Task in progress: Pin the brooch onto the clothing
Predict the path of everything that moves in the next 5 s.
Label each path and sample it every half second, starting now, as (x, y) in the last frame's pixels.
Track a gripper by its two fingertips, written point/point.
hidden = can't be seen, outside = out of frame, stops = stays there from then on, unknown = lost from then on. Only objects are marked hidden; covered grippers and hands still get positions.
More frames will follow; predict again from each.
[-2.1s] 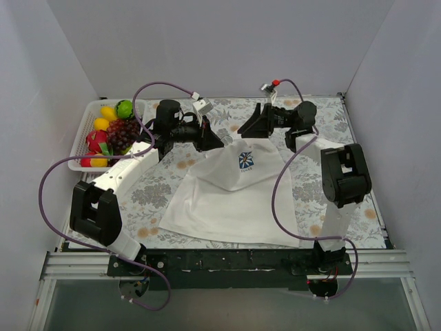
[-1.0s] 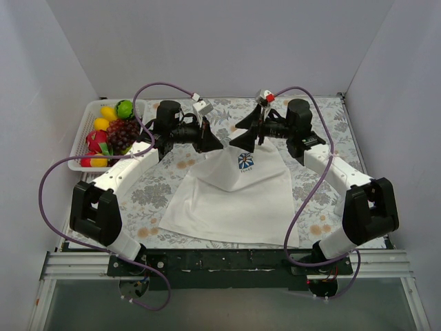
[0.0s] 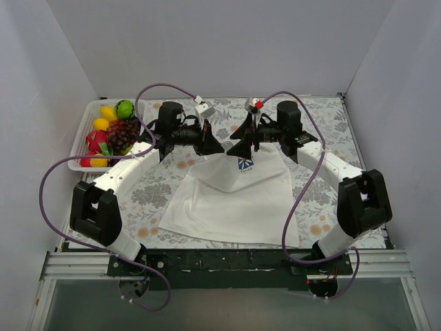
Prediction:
robot's right gripper: (227, 152)/(230, 138) (227, 153)/(228, 141) (227, 151)/(227, 142) (226, 150)/(226, 145) (224, 148)/(224, 146) (223, 147)/(223, 147) (223, 145)/(223, 145) (224, 146)/(224, 146) (224, 146)/(224, 146) (229, 144)/(231, 139) (230, 151)/(233, 137)

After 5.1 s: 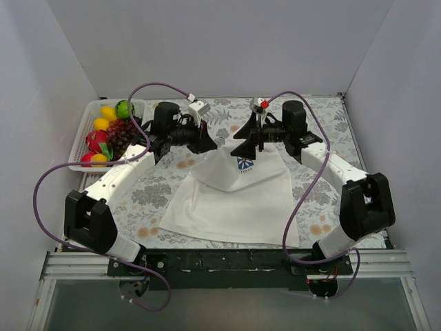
white T-shirt with daisy print: (236, 193) (235, 192) (234, 190) (233, 189) (233, 189) (233, 186) stops
small round brooch: (220, 142) (211, 138) (202, 134) (194, 130) (192, 129) (191, 131) stops
robot's left gripper: (217, 146)/(217, 146) (207, 129)/(208, 129) (186, 129)/(194, 126) (172, 138)/(191, 131) (169, 165)/(189, 157) (167, 179)/(186, 169) (163, 187)/(182, 174) (161, 205)/(178, 188) (153, 221)/(169, 201) (157, 226)/(169, 209) (171, 224)/(172, 222)
robot's right gripper: (231, 152)/(233, 137) (231, 156)/(237, 142) (241, 169)/(254, 159) (251, 183)/(267, 176) (253, 184)/(255, 183) (241, 165)/(242, 165) (247, 164)/(252, 163) (263, 190)/(278, 189) (283, 208)/(299, 212) (283, 219)/(299, 224) (279, 218)/(286, 221)

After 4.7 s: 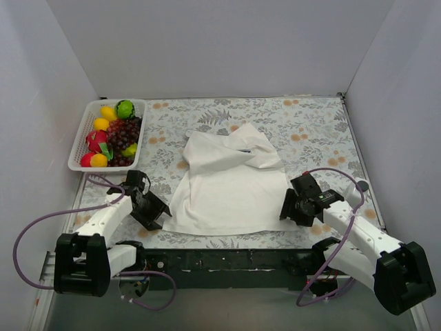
white T-shirt with daisy print: (232, 184) (232, 184) (230, 169) (231, 166) (232, 163) (233, 156) (233, 135) (233, 113) (232, 149) (219, 150) (224, 82)
robot's left gripper: (162, 226)/(170, 216) (172, 222)/(172, 221) (172, 182)/(173, 181) (166, 96)/(167, 95) (130, 49)/(131, 49) (137, 44)/(138, 44) (149, 33)/(150, 32) (121, 30)/(123, 30) (124, 38)/(125, 37) (152, 45)/(153, 45) (137, 18)/(138, 18)
robot's right gripper: (281, 218)/(296, 224) (279, 220)/(279, 220) (278, 186)/(278, 186) (280, 106)/(280, 106) (315, 81)/(315, 81) (319, 70)/(319, 70) (298, 62)/(298, 62) (331, 66)/(331, 66) (333, 72)/(333, 72) (288, 72)/(288, 72) (302, 21)/(302, 21)

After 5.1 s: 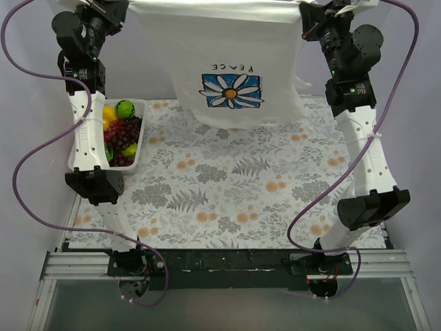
white T-shirt with daisy print: (227, 57) (227, 98) (227, 133) (230, 153) (231, 165) (231, 175) (233, 178) stops
small round brooch: hidden hidden (207, 121) (206, 121) (208, 127) (209, 132) stops
robot's left gripper: (123, 0)/outside (147, 73)/(148, 72) (157, 146)/(158, 145) (161, 178)/(162, 178) (160, 201)/(161, 200) (153, 225)/(169, 207) (151, 195)/(169, 177) (167, 141)/(174, 137) (183, 119)/(192, 115) (183, 116)/(192, 113) (185, 118)/(186, 118)
robot's right gripper: (305, 3)/(305, 3) (299, 87)/(299, 87) (297, 157)/(297, 157) (291, 198)/(291, 198) (290, 215)/(290, 215) (284, 223)/(297, 231) (274, 197)/(292, 206) (268, 172)/(285, 178) (261, 173)/(278, 177) (261, 180)/(278, 184) (261, 182)/(277, 186)

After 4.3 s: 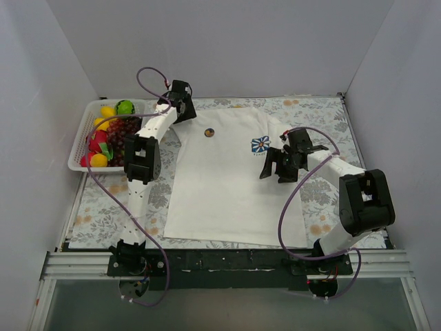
robot's left gripper: (181, 121)/(192, 118) (187, 119)/(189, 118) (182, 115)/(183, 115) (184, 122)/(185, 121) (189, 135)/(190, 135) (182, 136)/(183, 135) (166, 142)/(167, 142) (161, 144)/(162, 144) (176, 136)/(185, 134) (189, 158)/(200, 155) (198, 170)/(209, 167)
robot's right gripper: (261, 177)/(277, 181) (261, 182)/(278, 186) (260, 181)/(277, 186) (259, 182)/(275, 185) (259, 181)/(275, 185) (259, 181)/(274, 185) (258, 180)/(273, 185) (258, 179)/(273, 184) (264, 130)/(281, 133) (284, 137)/(299, 144) (284, 141)/(286, 142)

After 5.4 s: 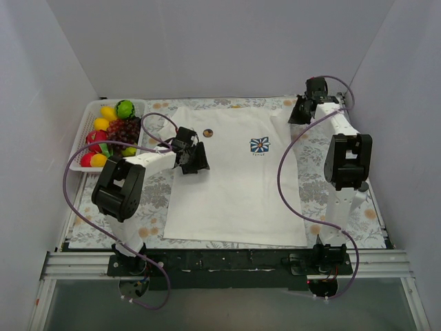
robot's left gripper: (197, 172)/(208, 168) (197, 172)/(209, 168) (197, 172)/(209, 168) (197, 172)/(210, 168) (197, 172)/(210, 168) (197, 172)/(210, 168) (198, 172)/(211, 169) (195, 171)/(213, 166) (186, 154)/(208, 150) (179, 133)/(203, 131) (177, 135)/(199, 134)
robot's right gripper: (291, 123)/(291, 123) (294, 119)/(298, 119) (290, 124)/(301, 125) (294, 130)/(303, 133) (302, 135)/(302, 135) (320, 139)/(320, 139) (309, 135)/(327, 144) (292, 131)/(311, 137) (261, 154)/(282, 154) (272, 138)/(294, 136) (280, 131)/(302, 127)

